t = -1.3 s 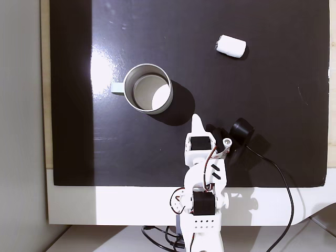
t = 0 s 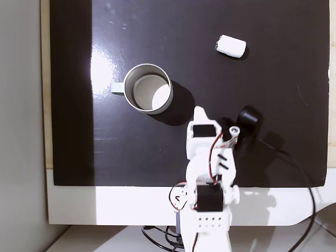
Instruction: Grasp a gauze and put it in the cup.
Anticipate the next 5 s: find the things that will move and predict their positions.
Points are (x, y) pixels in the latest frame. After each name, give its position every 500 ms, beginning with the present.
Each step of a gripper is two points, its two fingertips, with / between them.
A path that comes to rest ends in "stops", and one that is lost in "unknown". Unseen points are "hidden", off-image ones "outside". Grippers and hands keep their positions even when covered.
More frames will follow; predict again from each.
white gauze roll: (231, 46) (231, 46) (231, 46) (231, 46) (231, 46) (231, 46) (230, 49) (226, 55) (236, 53) (197, 68) hidden
gripper: (198, 107)/(198, 107) (220, 86)/(220, 86) (226, 75)/(231, 52) (233, 66)/(238, 41) (236, 57)/(244, 30) (235, 55)/(243, 29) (232, 56)/(234, 50) (227, 59)/(229, 54) (245, 55)/(247, 49) (209, 64)/(208, 58) (157, 94)/(154, 90)

